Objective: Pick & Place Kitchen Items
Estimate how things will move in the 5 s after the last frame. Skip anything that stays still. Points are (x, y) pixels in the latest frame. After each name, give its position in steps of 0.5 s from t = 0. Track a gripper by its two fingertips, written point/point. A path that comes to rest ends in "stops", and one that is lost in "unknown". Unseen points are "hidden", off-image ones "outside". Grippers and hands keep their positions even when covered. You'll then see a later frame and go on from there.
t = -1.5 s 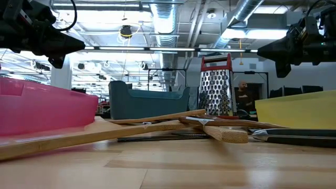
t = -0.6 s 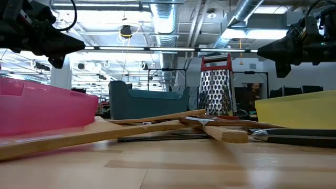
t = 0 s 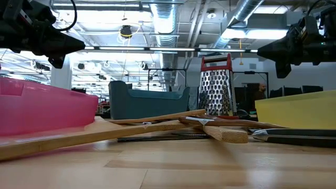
dark wooden utensil: (241, 121) (241, 121) (241, 121) (241, 121) (241, 121) (247, 120) (243, 105) hidden hidden hidden (154, 5)
curved wooden spatula: (158, 118) (158, 118) (158, 118) (158, 118) (158, 118) (158, 118) (146, 118) stops
robot's left gripper: (84, 46)/(84, 45) (84, 44)/(84, 43) (85, 40)/(84, 39) (86, 35)/(86, 34) (86, 34)/(86, 34) (86, 34)/(86, 33) (87, 35)/(86, 32) (88, 22)/(87, 18) outside outside outside
robot's right gripper: (257, 51)/(256, 54) (256, 46)/(256, 50) (251, 22)/(250, 27) (228, 57)/(230, 64) (231, 97)/(235, 100) (239, 130)/(242, 128) (243, 112)/(243, 111) (193, 2)/(194, 5) outside outside outside

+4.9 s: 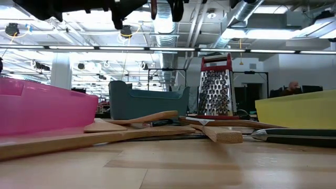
dark wooden utensil: (153, 3) (155, 15) (158, 24) (155, 19) hidden hidden hidden hidden (62, 79) (52, 90) hidden
robot's left gripper: outside outside (161, 3)/outside outside outside outside outside (84, 61)/(84, 60) (61, 89)/(62, 88) (42, 106)/(43, 106) (27, 119)/(28, 119)
robot's right gripper: outside (144, 1)/(145, 4) (147, 12)/(147, 14) (146, 7)/(147, 10) outside outside outside outside outside outside outside

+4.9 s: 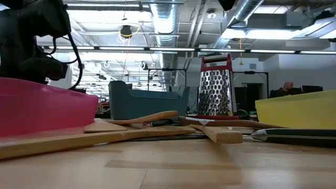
dark knife with hanging hole: (232, 125) (232, 125) (232, 125) (232, 125) (232, 125) (232, 125) (232, 125) (232, 125) (232, 123) (230, 113) (222, 84)
square-handled wooden spatula: (216, 133) (216, 133) (216, 133) (216, 133) (216, 133) (216, 133) (216, 133) (216, 133) (216, 133) (207, 133) (198, 134)
robot's left gripper: (27, 119)/(28, 119) (24, 124)/(27, 124) (28, 119)/(37, 116) (69, 57)/(75, 43) (91, 40)/(94, 26) (91, 40)/(94, 25) (91, 39)/(94, 25) (91, 39)/(94, 25) (92, 38)/(95, 24) stops
robot's right gripper: outside outside outside (219, 8)/(219, 18) (253, 77)/(243, 81) (274, 112)/(248, 107) (255, 114)/(234, 108) (261, 132)/(235, 125) (246, 133)/(239, 132) (224, 108)/(224, 108) (212, 73)/(212, 73)

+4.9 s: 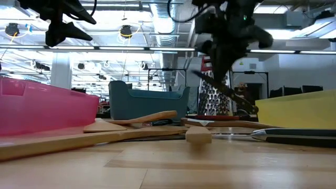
dark knife with hanging hole: (227, 92) (205, 55) (184, 31) (163, 7) (162, 6) (161, 5) (160, 5) (159, 4) (158, 3) stops
robot's left gripper: (93, 38)/(96, 24) (107, 27)/(110, 14) (134, 9)/outside (154, 10)/outside (156, 6)/outside (157, 2)/outside outside (157, 1)/outside (157, 1)/outside (157, 0)/outside outside
robot's right gripper: (215, 80)/(215, 80) (196, 37)/(196, 37) outside outside outside outside outside outside outside outside outside

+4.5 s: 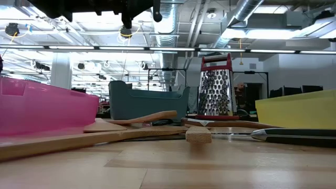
robot's left gripper: (157, 0)/outside outside outside outside outside outside outside outside outside outside outside

